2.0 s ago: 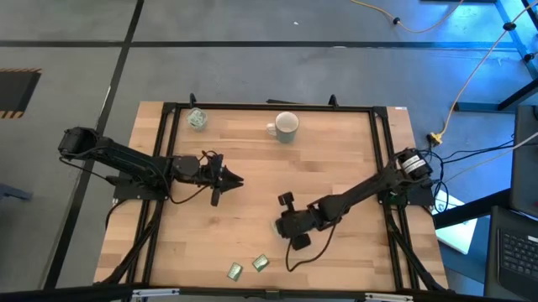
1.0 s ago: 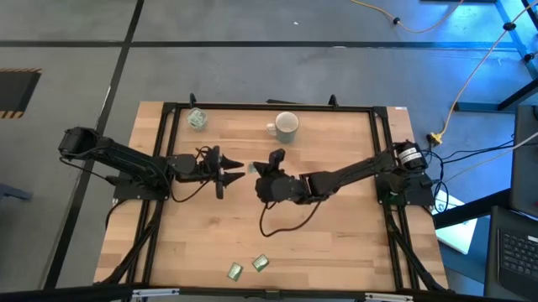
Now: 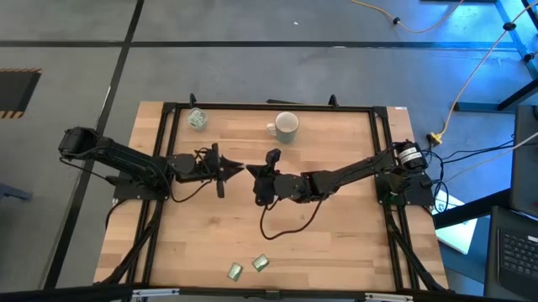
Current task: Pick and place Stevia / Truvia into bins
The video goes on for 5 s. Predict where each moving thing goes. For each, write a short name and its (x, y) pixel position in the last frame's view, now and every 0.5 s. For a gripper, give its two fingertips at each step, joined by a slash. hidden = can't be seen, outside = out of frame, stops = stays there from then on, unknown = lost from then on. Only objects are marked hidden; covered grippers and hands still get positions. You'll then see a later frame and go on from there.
green sweetener packet: (244, 167) (243, 167) hidden hidden hidden hidden hidden hidden (198, 117) stops
robot's left gripper: (245, 165)/(245, 167) (244, 166)/(244, 166) (221, 128)/(221, 128) (195, 109)/(195, 109) (192, 113)/(193, 113) (193, 120)/(193, 120) (194, 116)/(197, 119) (196, 117)/(199, 120) (215, 123)/(219, 127) (233, 164)/(235, 169) (240, 234)/(238, 238)
robot's right gripper: (247, 166)/(247, 166) (264, 170)/(265, 165) (290, 170)/(292, 166) stops

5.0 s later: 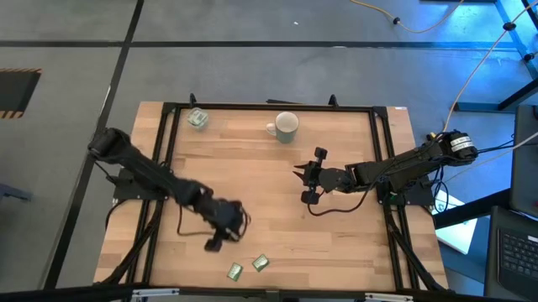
green sweetener packet: (235, 271) (235, 271) (235, 271) (235, 270) (235, 270) (236, 227) (240, 180) hidden hidden hidden hidden
robot's left gripper: (240, 234)/(238, 238) (238, 262)/(234, 268) (238, 261)/(235, 266) (237, 262)/(235, 267) (236, 264)/(235, 266) (240, 232)/(240, 232) (227, 148)/(227, 148) (201, 115)/(201, 115) (193, 114)/(193, 114) (197, 115)/(197, 115) (199, 116)/(200, 116)
robot's right gripper: (293, 172)/(294, 167) (293, 171)/(295, 167) (293, 172)/(295, 167) (294, 172)/(295, 167) (294, 172)/(295, 167) (294, 172)/(295, 167) (294, 170)/(295, 165) (295, 162)/(296, 158) stops

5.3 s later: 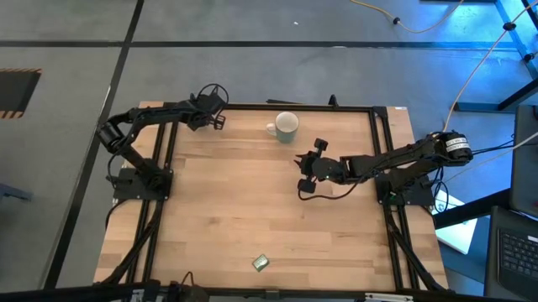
green sweetener packet: (261, 263) (261, 263) (261, 263) (261, 263) (261, 263) (261, 263) (261, 263) (261, 263) (261, 263) (260, 261) (258, 250)
robot's left gripper: (203, 116)/(203, 116) (202, 113)/(202, 113) (196, 116)/(196, 116) (191, 116)/(194, 117) (207, 116)/(211, 119) (248, 160)/(249, 164) (246, 213)/(245, 217) (257, 236)/(256, 241) (266, 256)/(263, 262) (264, 255)/(262, 261) (261, 254)/(260, 258)
robot's right gripper: (295, 160)/(296, 156) (295, 160)/(296, 156) (295, 160)/(296, 156) (295, 160)/(296, 156) (294, 161)/(296, 157) (285, 186)/(285, 182) (284, 200)/(283, 195) (283, 206)/(282, 201) stops

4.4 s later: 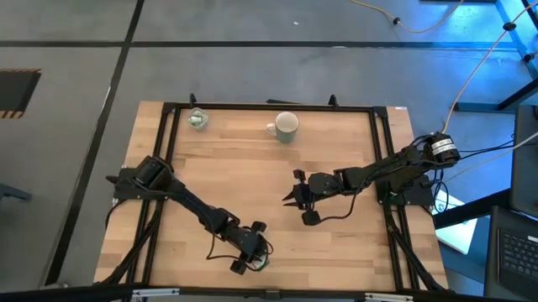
green sweetener packet: (261, 263) (258, 252) (256, 242) (253, 232) (234, 156) (204, 122) hidden hidden hidden hidden hidden
robot's left gripper: (264, 255)/(262, 260) (262, 253)/(260, 258) (259, 255)/(258, 255) (253, 231)/(253, 231) (233, 157)/(233, 158) (201, 120)/(201, 120) (195, 114)/(195, 114) (193, 114)/(193, 114) (194, 114)/(194, 114) stops

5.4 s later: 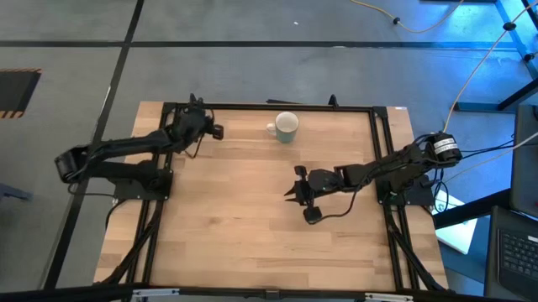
robot's left gripper: (209, 116)/(213, 117) (219, 137)/(221, 139) (212, 146)/(213, 148) (204, 146)/(205, 149) (207, 150)/(208, 152) (209, 153)/(210, 156) (212, 163)/(212, 165) stops
robot's right gripper: (285, 201)/(284, 197) (293, 191)/(292, 187) (317, 176)/(317, 172) (327, 170)/(327, 166) (332, 168)/(332, 164) stops

